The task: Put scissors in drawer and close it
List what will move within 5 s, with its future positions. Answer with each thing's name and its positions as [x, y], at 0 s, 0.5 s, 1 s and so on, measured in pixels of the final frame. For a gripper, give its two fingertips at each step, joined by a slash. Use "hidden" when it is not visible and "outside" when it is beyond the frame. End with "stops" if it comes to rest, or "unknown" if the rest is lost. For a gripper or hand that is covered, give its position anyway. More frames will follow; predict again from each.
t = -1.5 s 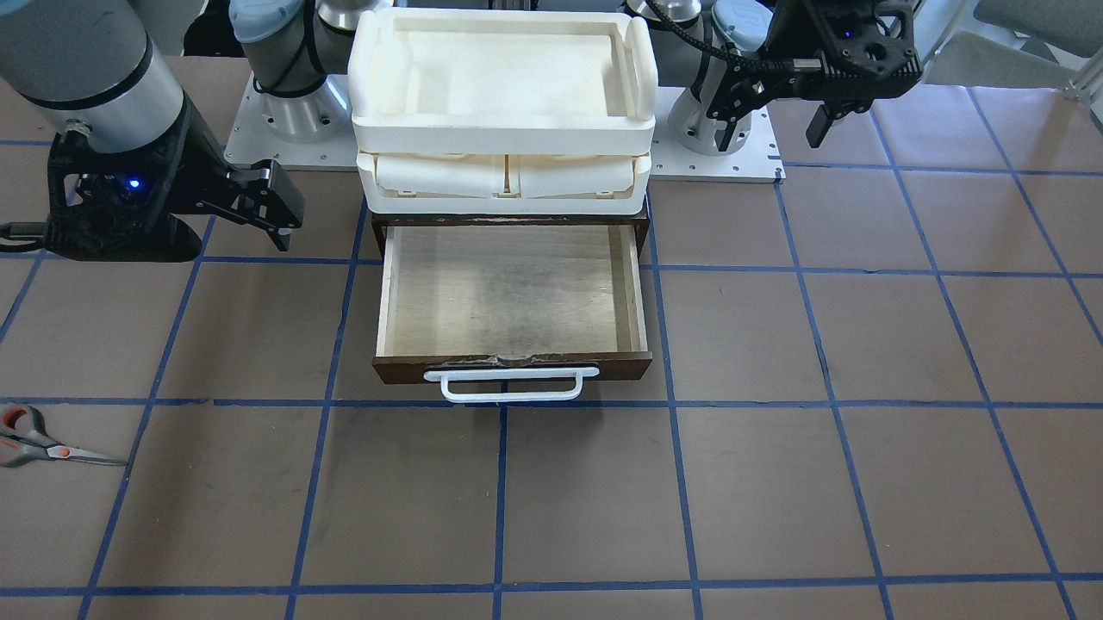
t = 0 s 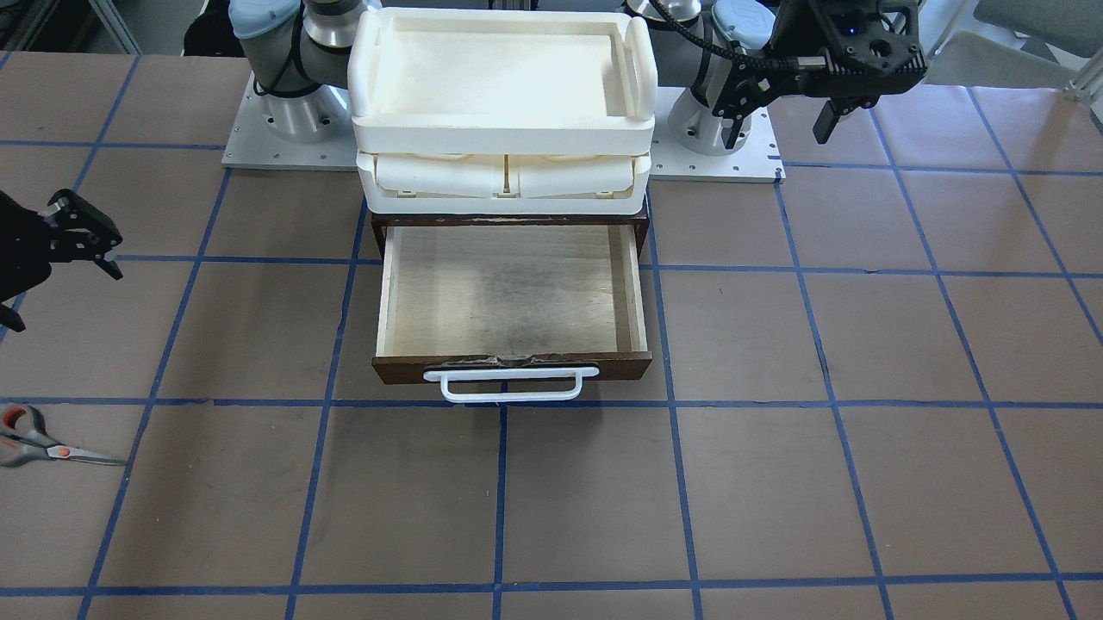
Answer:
scissors with grey and orange handles: [41, 446] [41, 446] [41, 446] [41, 446] [41, 446] [41, 445] [41, 441] [48, 430] [61, 415] [73, 400] [144, 378]
left gripper: [119, 277]/[22, 331] [68, 320]/[11, 362] [20, 363]/[0, 394] [37, 387]/[0, 421] [47, 404]/[12, 449] [52, 416]/[28, 468] [52, 426]/[35, 459] [58, 421]/[42, 446] [69, 403]/[50, 430] [81, 386]/[58, 414] [148, 364]/[126, 390]

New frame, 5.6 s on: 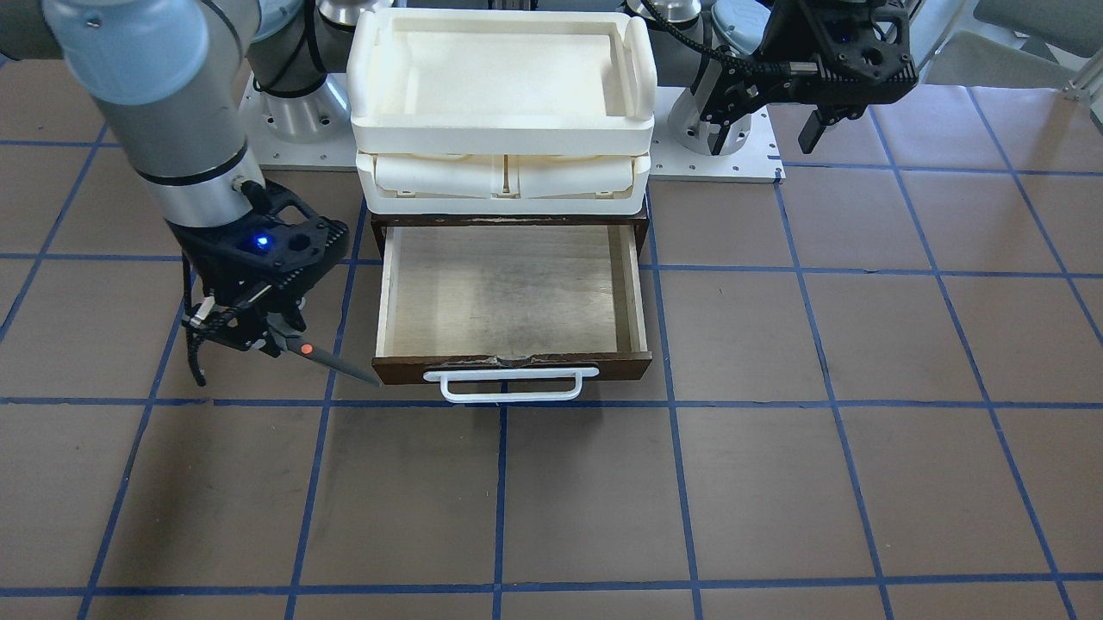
scissors with grey and orange handles: [296, 344] [359, 330] [421, 316] [472, 305] [481, 304] [490, 303] [495, 304] stops
left gripper: [293, 334]/[274, 353] [357, 324]/[345, 342] [421, 314]/[416, 331] [474, 306]/[474, 322] [484, 306]/[484, 321] [494, 305]/[494, 321] [500, 306]/[500, 323] [501, 309]/[501, 331] [502, 312]/[502, 338] [470, 305]/[457, 338] [374, 280]/[319, 325]

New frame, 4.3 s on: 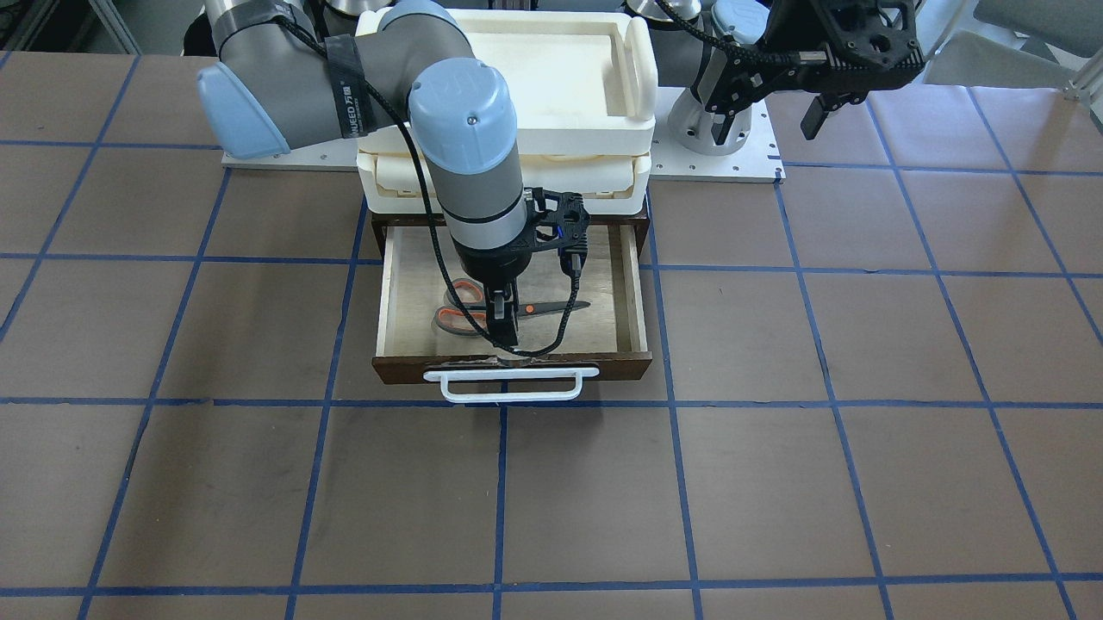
left gripper: [503, 313]/[503, 343] [406, 289]/[366, 330] [310, 264]/[229, 317] [261, 254]/[161, 299] [262, 259]/[165, 278] [267, 263]/[173, 276] [272, 268]/[181, 276] [272, 273]/[177, 268] stops
right gripper: [719, 143]/[808, 138] [719, 143]/[808, 138] [719, 143]/[808, 138] [719, 143]/[808, 138] [719, 143]/[808, 138] [719, 143]/[808, 138] [719, 144]/[808, 139] [718, 155]/[807, 149] [684, 225]/[772, 215] [615, 342]/[701, 327] [549, 414]/[638, 407]

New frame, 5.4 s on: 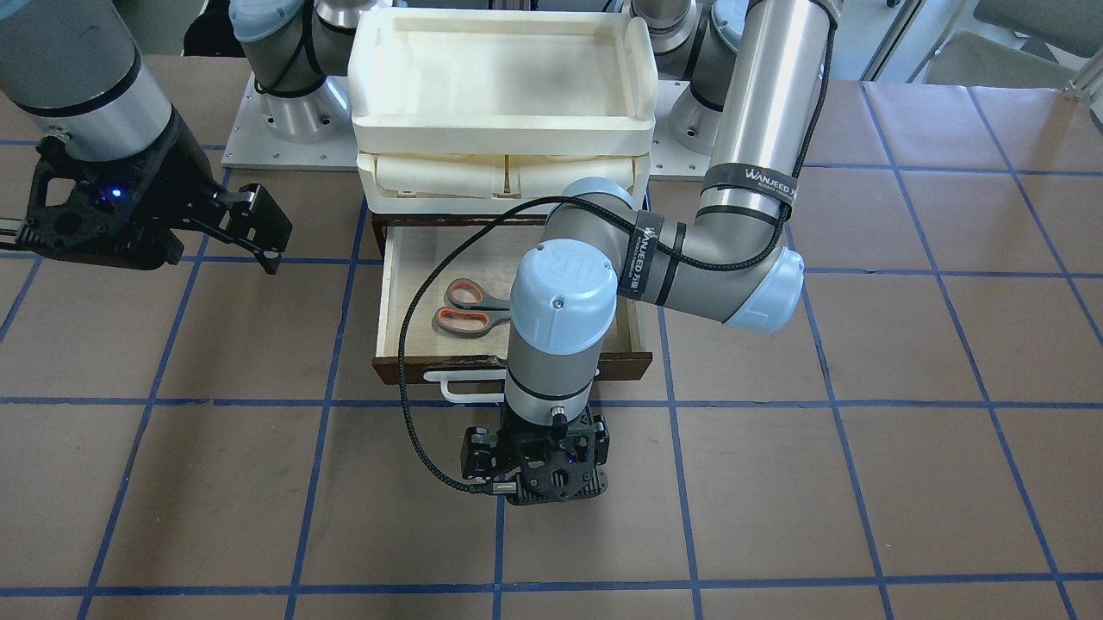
wooden drawer with white handle: [512, 305] [512, 305] [512, 305] [512, 305] [512, 303] [512, 299] [512, 289] [511, 273] [511, 257] [510, 245] [510, 241]
left gripper: [272, 272]/[176, 262] [269, 271]/[172, 261] [266, 270]/[168, 260] [262, 269]/[164, 258] [257, 268]/[159, 257] stops
right gripper: [489, 479]/[582, 479] [483, 466]/[576, 466] [476, 454]/[569, 454] [469, 442]/[562, 442] [467, 431]/[562, 429] [464, 420]/[561, 416] [461, 402]/[559, 398] [463, 365]/[560, 361] [465, 328]/[562, 324] [464, 301]/[561, 298] [456, 295]/[554, 293]

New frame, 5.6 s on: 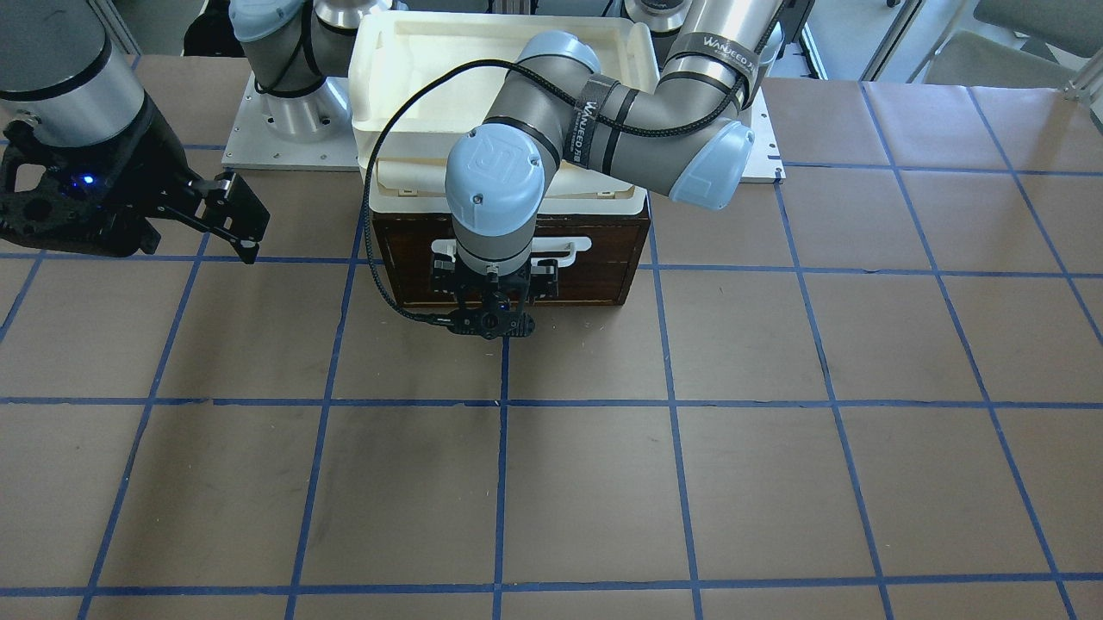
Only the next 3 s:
right gripper: [446, 288]/[546, 288] [506, 292]/[603, 300] [555, 269]/[651, 276] [601, 241]/[697, 247] [648, 214]/[743, 217] [656, 205]/[751, 209] [655, 201]/[750, 205]

